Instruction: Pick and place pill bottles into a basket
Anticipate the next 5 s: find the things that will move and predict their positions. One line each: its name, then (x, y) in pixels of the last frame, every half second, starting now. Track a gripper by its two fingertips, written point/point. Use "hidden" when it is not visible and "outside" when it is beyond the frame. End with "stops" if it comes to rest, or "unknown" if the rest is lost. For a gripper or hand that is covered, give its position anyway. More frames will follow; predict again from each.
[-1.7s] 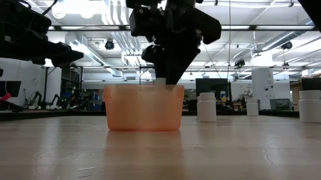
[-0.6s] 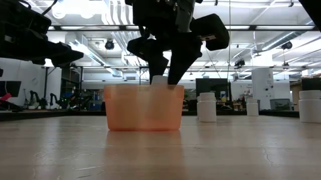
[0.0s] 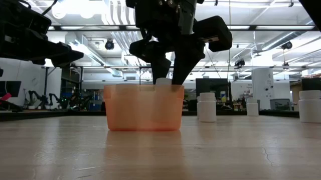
right gripper: (175, 91)/(155, 89) (174, 91)/(154, 89) (173, 91)/(153, 89) (177, 87)/(160, 86) (198, 77)/(192, 74) (224, 67)/(230, 61) (257, 65)/(261, 60) (288, 68)/(285, 66) (291, 70)/(295, 69) (294, 72)/(305, 71) (295, 76)/(308, 74)

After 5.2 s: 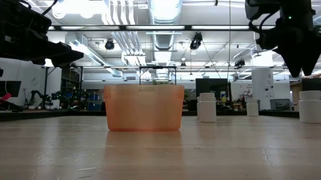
white pill bottle: (311, 107) (311, 107) (311, 107) (311, 107) (311, 107) (311, 107) (309, 107) (295, 96) (282, 66) (260, 50) (229, 45)
right gripper: (295, 78)/(307, 76) (294, 88)/(305, 87) (297, 93)/(307, 93) (299, 96)/(310, 95) (302, 99)/(313, 98) (303, 100)/(314, 99) (304, 100)/(312, 99) (291, 89)/(299, 87) (278, 58)/(286, 57) (258, 42)/(262, 42) (229, 35)/(228, 37)

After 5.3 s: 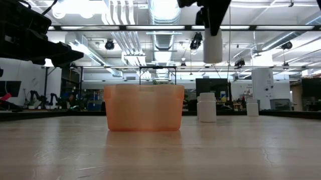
white pill bottle: (213, 46) (199, 52) (184, 59) (171, 65) (164, 72) (156, 76) (148, 84) (145, 90) (138, 88) (132, 87) (133, 97)
right gripper: (214, 36)/(212, 37) (199, 43)/(198, 44) (184, 50)/(184, 51) (171, 57)/(172, 57) (164, 63)/(165, 64) (156, 67)/(158, 67) (147, 76)/(151, 76) (143, 82)/(146, 81) (139, 81)/(139, 79) (138, 80)/(132, 78) (138, 89)/(130, 87)

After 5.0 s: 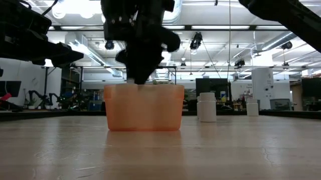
white pill bottle: (133, 97) (134, 102) (135, 105) stops
right gripper: (138, 89)/(130, 87) (140, 93)/(131, 91) (140, 95)/(131, 93) (141, 95)/(132, 93) (139, 90)/(137, 88) (142, 83)/(151, 79) (160, 82)/(168, 77) (169, 81)/(176, 75) (181, 74)/(188, 69) (194, 71)/(199, 68) (208, 82)/(198, 84)

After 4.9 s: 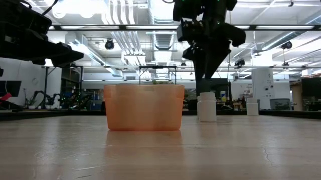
white pill bottle: (208, 107) (208, 107) (208, 107) (208, 107) (209, 107) (210, 107) (212, 107) (211, 102) (206, 89) (199, 77) (184, 68)
right gripper: (208, 80)/(198, 82) (209, 89)/(199, 90) (208, 92)/(199, 92) (208, 92)/(199, 93) (209, 94)/(201, 94) (212, 97)/(202, 97) (214, 100)/(204, 100) (213, 95)/(204, 95) (208, 82)/(201, 82) (201, 69)/(194, 69) (187, 59)/(181, 59)

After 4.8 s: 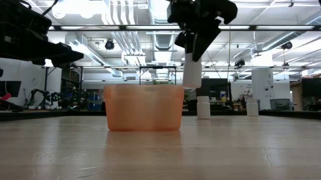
white pill bottle: (193, 71) (172, 64) (163, 81) (164, 96) (161, 102) (161, 103) stops
right gripper: (195, 62)/(189, 62) (175, 55)/(169, 55) (166, 71)/(159, 70) (167, 86)/(160, 84) (165, 92)/(157, 91) (165, 92)/(157, 91) (166, 90)/(158, 88) (166, 80)/(168, 78) (175, 82)/(186, 82) (177, 81)/(190, 81) (183, 84)/(201, 81)

